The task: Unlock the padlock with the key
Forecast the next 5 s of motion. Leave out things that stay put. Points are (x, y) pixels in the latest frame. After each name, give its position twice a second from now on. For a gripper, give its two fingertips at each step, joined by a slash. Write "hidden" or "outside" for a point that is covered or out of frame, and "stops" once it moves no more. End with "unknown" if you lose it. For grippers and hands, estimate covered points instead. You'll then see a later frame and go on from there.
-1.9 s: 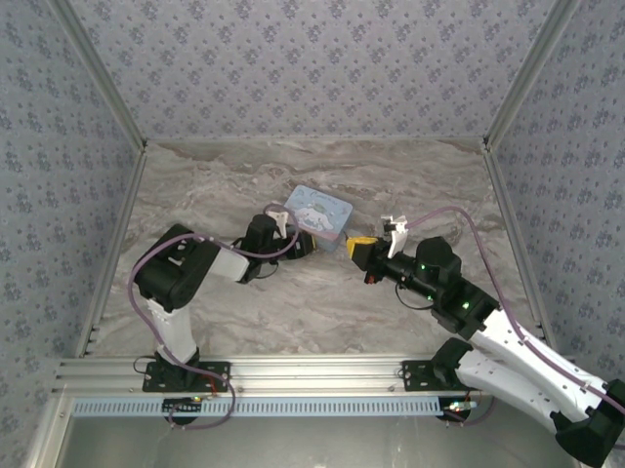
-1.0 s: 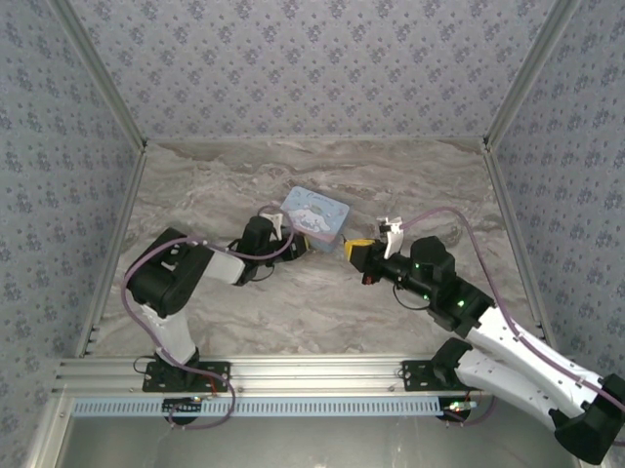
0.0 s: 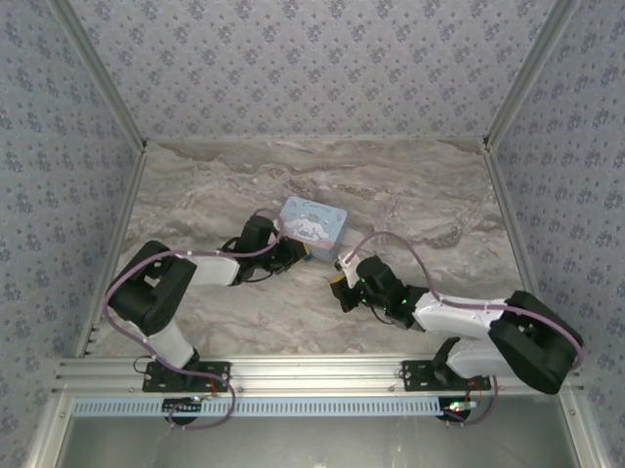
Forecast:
small metal key: (330, 279) (324, 279) (318, 273) (317, 270) (316, 267) (315, 266) (315, 266) (315, 265) (314, 263) stops
robot's right gripper: (332, 283)/(332, 283) (327, 282)/(328, 282) (320, 276)/(321, 276) (322, 270)/(322, 270) (319, 269)/(319, 269) (319, 270)/(319, 270) (318, 269)/(318, 269) (318, 267)/(318, 267) stops

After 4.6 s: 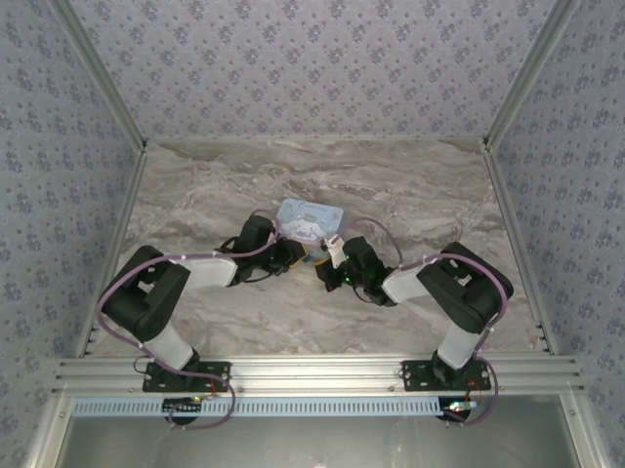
robot's right gripper: (315, 266)/(316, 266) (314, 264)/(314, 264) (314, 260)/(315, 259) (318, 263)/(319, 263) (316, 265)/(316, 265) (311, 270)/(311, 270) (311, 270)/(312, 270) (306, 268)/(306, 268) (304, 265)/(310, 266) (310, 259)/(324, 255) (319, 276)/(331, 260)

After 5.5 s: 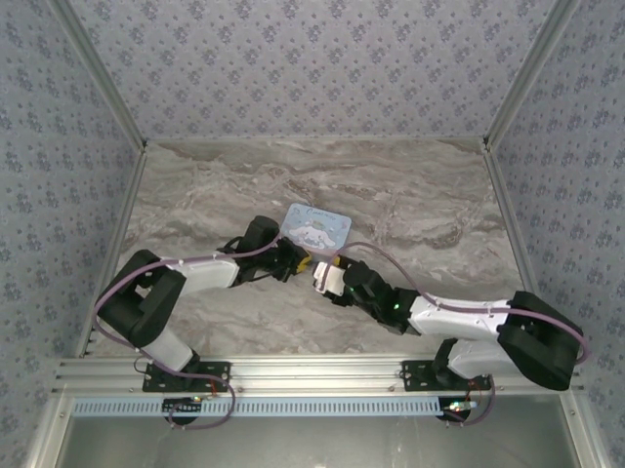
light blue cartoon tin box: (315, 232) (316, 234) (317, 234) (318, 233) (318, 231) (322, 228) (327, 225) (327, 225) (327, 225) (327, 225) (319, 239)
small teal padlock: (309, 261) (310, 262) hidden hidden hidden hidden (331, 252) (332, 252) (327, 258) (325, 259) (321, 273)
small metal key: (311, 267) hidden hidden hidden hidden hidden (337, 259) (338, 259) (326, 267) (321, 269) (319, 283)
robot's left gripper: (308, 261)/(309, 259) (310, 262)/(311, 260) (310, 263)/(311, 261) (310, 261)/(311, 260) (312, 259)/(312, 257) (311, 265)/(317, 252) (301, 262)/(313, 242) (279, 254)/(295, 234) (278, 225)/(297, 207) (291, 230)/(308, 216) (283, 245)/(297, 231)
robot's right gripper: (325, 279)/(334, 261) (317, 279)/(324, 264) (312, 271)/(316, 263) (313, 266)/(314, 266) (314, 264)/(314, 264) (320, 262)/(320, 262) (334, 262)/(335, 262) (337, 261)/(337, 261) (343, 258)/(357, 269) (347, 252)/(370, 263) (330, 262)/(351, 266)

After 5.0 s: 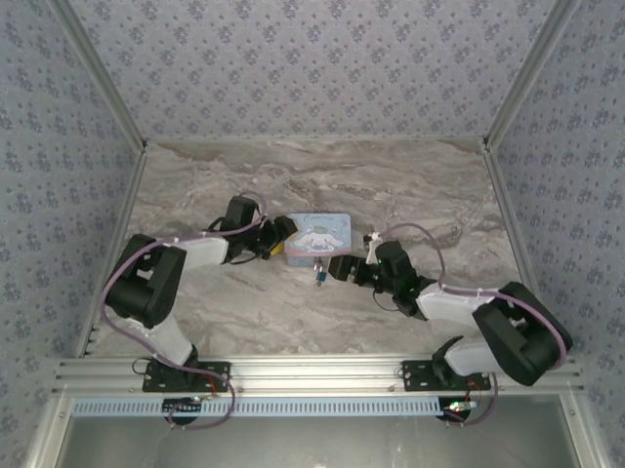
small teal padlock: (320, 274) (318, 275) (321, 272) (321, 270) (321, 270) (322, 270) (323, 270) (326, 268) (330, 264) (337, 256) (349, 259)
small metal key: (318, 284) (317, 286) (315, 281) (315, 280) (315, 280) (316, 280) (318, 280) (321, 278) (323, 274) (333, 264) (346, 267)
robot's left gripper: (283, 246)/(297, 232) (280, 251)/(293, 236) (280, 252)/(293, 237) (281, 253)/(294, 237) (281, 253)/(294, 237) (281, 253)/(294, 237) (281, 253)/(294, 237) (282, 254)/(295, 238) (282, 255)/(295, 239) (279, 255)/(293, 239) (269, 246)/(285, 229)
robot's right gripper: (330, 262)/(350, 266) (318, 269)/(336, 269) (317, 257)/(335, 256) (317, 268)/(330, 267) (319, 268)/(327, 268) (321, 266)/(325, 266) (323, 265)/(323, 265) (330, 263)/(330, 263) (333, 258)/(333, 259) (341, 250)/(341, 250) (355, 245)/(356, 245)

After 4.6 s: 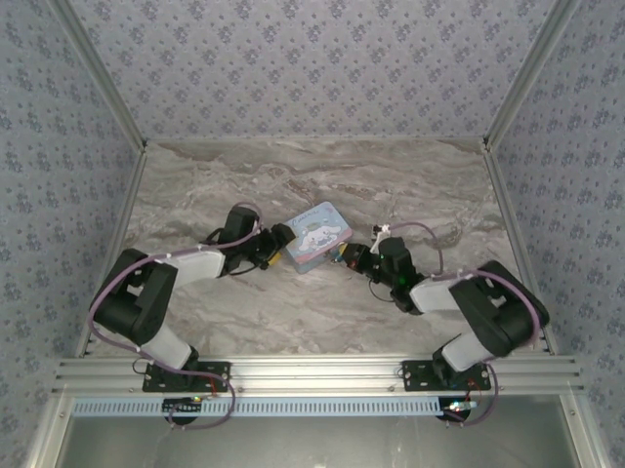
small teal padlock: (338, 255) (351, 260) (358, 269) (356, 289) (355, 306) stops
small metal key: (334, 262) (348, 268) (357, 278) (357, 298) (357, 316) stops
robot's left gripper: (279, 255)/(293, 239) (265, 243)/(282, 227) (214, 232)/(239, 211) (201, 244)/(227, 223) (198, 245)/(224, 223) (179, 240)/(210, 222) (155, 231)/(193, 218) (156, 232)/(194, 220) (160, 231)/(198, 220) (161, 231)/(199, 220) (162, 237)/(199, 226)
robot's right gripper: (343, 248)/(343, 248) (357, 247)/(357, 247) (362, 273)/(362, 273) (354, 298)/(357, 298) (357, 282)/(368, 281) (385, 242)/(412, 242) (416, 244)/(454, 247) (426, 250)/(462, 256) (421, 233)/(455, 237) (418, 229)/(451, 231) (417, 219)/(450, 221)

